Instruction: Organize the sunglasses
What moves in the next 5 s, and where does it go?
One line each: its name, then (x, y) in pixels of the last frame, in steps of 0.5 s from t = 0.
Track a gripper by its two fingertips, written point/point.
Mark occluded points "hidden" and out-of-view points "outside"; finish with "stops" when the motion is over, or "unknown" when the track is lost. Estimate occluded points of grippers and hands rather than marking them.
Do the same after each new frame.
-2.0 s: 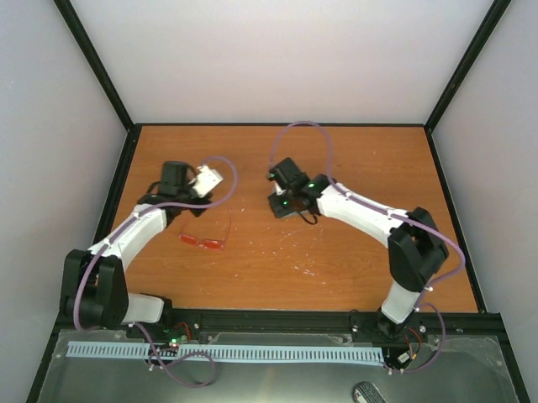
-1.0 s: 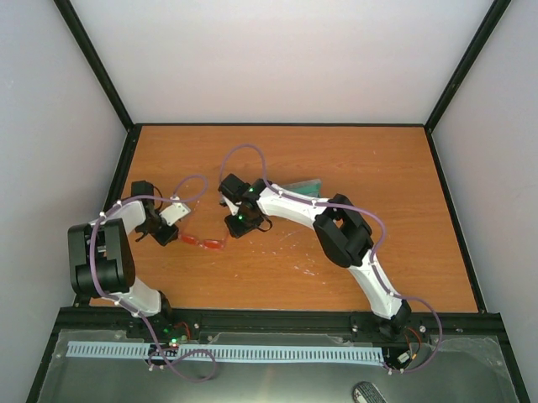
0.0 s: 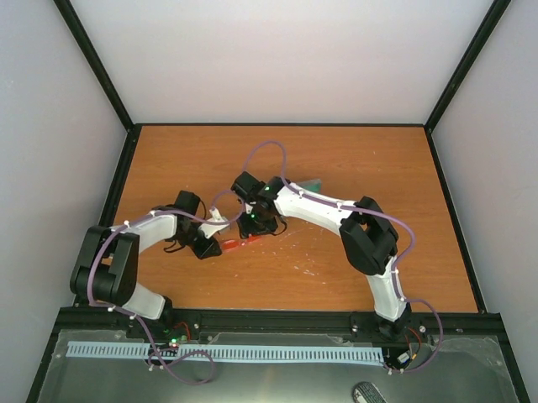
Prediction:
red sunglasses: (238, 236) (250, 233) (251, 233) (250, 233) (250, 231) (249, 231) (251, 230) (258, 228) (240, 222) (230, 208) (252, 211)
robot's left gripper: (218, 250)/(221, 253) (232, 249)/(235, 253) (228, 237)/(238, 258) (211, 217)/(222, 234) (196, 211)/(209, 225) (193, 213)/(206, 227) (194, 212)/(207, 225) (192, 170)/(204, 181) (212, 168)/(221, 178) (224, 192)/(231, 201) (206, 165)/(216, 173)
robot's right gripper: (241, 237)/(257, 234) (249, 246)/(265, 244) (254, 235)/(271, 236) (248, 226)/(264, 231) (248, 231)/(265, 238) (251, 236)/(258, 240) (255, 237)/(257, 237) (257, 235)/(259, 235) (239, 224)/(241, 224) (224, 207)/(225, 207) (256, 209)/(258, 210)

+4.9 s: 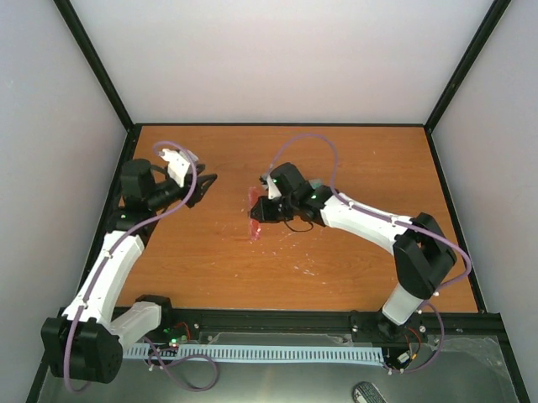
red sunglasses: (252, 214) (250, 194) (245, 193) (249, 205) (256, 207) (251, 211) (273, 209) (298, 204) (304, 201) (299, 201) (298, 202)
robot's left gripper: (207, 167)/(217, 176) (219, 200)/(222, 209) (231, 207)/(233, 216) (236, 200)/(239, 207) (236, 206)/(237, 212) (241, 209)/(242, 215) (251, 197)/(252, 210) (249, 167)/(252, 173) (244, 159)/(247, 164) (240, 161)/(243, 165) (238, 161)/(241, 165)
robot's right gripper: (251, 214)/(252, 214) (255, 175)/(256, 175) (242, 194)/(243, 194) (246, 208)/(247, 208) (256, 209)/(257, 209) (247, 211)/(248, 211) (256, 216)/(258, 217) (305, 203)/(306, 204) (303, 200)/(304, 201) (298, 198)/(299, 200) (296, 199)/(298, 202)

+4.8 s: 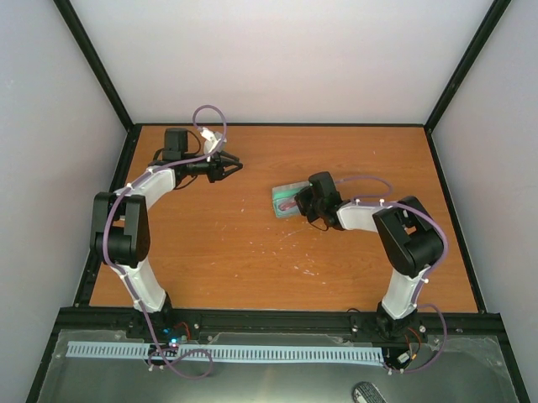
robot's left gripper: (238, 161)/(241, 166) (238, 161)/(241, 165) (238, 162)/(241, 167) (238, 166)/(241, 171) (242, 164)/(244, 168) (268, 170)/(270, 175) (278, 182)/(280, 186) (288, 188)/(290, 192) (290, 190)/(291, 194) (293, 195)/(294, 200) (283, 189)/(290, 207)
robot's right gripper: (296, 197)/(297, 200) (296, 201)/(299, 207) (299, 205)/(299, 205) (294, 207)/(295, 209) (307, 204)/(307, 205) (330, 227)/(330, 227) (314, 213)/(314, 214) (309, 208)/(309, 208) (306, 204)/(306, 205) (301, 205)/(301, 206) (311, 196)/(321, 206)

